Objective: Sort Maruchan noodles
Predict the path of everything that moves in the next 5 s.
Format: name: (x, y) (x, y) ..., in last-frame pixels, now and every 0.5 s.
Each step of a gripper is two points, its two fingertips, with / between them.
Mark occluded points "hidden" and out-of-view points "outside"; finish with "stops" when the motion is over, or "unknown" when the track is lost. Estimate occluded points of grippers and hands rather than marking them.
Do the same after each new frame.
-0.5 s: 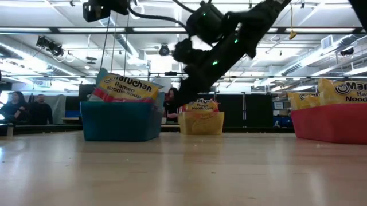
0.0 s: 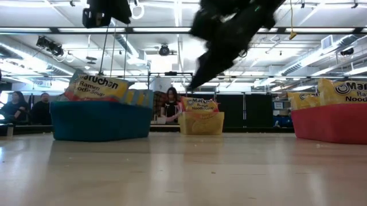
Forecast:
blue bin of ramen packets: (102, 117) (81, 117) (61, 117) (41, 117) stops
robot's left gripper: (129, 25)/(130, 20) (162, 77)/(162, 76) (108, 117)/(107, 117) (112, 67)/(111, 64) (81, 26)/(79, 22) outside outside (77, 34)/(72, 31) stops
robot's right gripper: (191, 84)/(187, 89) (242, 4)/(234, 16) (245, 4)/(239, 17) (218, 15)/(217, 23) (220, 7)/(220, 8) (266, 23)/(264, 27) (296, 15)/(292, 18) (290, 51)/(287, 53) stops

